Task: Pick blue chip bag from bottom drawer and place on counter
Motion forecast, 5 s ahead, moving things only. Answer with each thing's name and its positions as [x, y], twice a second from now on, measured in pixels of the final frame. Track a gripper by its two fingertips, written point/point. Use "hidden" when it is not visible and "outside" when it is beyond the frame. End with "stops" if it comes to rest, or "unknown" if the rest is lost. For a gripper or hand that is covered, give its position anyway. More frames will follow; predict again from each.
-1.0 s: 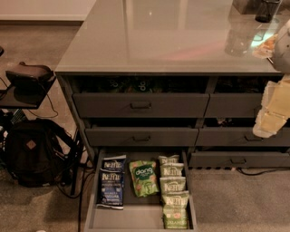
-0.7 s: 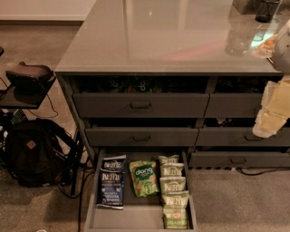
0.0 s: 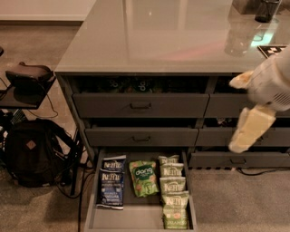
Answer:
robot gripper: [230, 84]/[233, 150] [205, 112]/[202, 163] [188, 129]/[185, 172] [175, 140]/[174, 177] [170, 144]/[169, 179] [157, 148]/[155, 184] [143, 151]/[139, 187] [134, 155]/[128, 190] [126, 160]/[119, 193] [125, 161]/[118, 193] [120, 163]/[115, 196]

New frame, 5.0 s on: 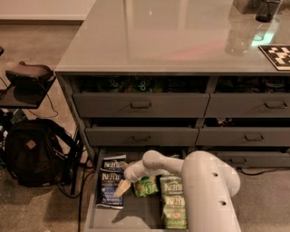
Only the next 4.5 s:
blue chip bag: [111, 189] [111, 189] [111, 189] [111, 190] [110, 193] [112, 194] [119, 190] [130, 187] [144, 187] [158, 174]
robot gripper: [120, 163]/[115, 196] [117, 163]/[113, 196] [117, 165]/[111, 197] [115, 170]/[109, 196] [111, 176]/[109, 191] [111, 182]/[111, 186] [119, 179]/[119, 182] [130, 177]/[130, 180] [143, 177]/[143, 180] [157, 163]/[157, 167]

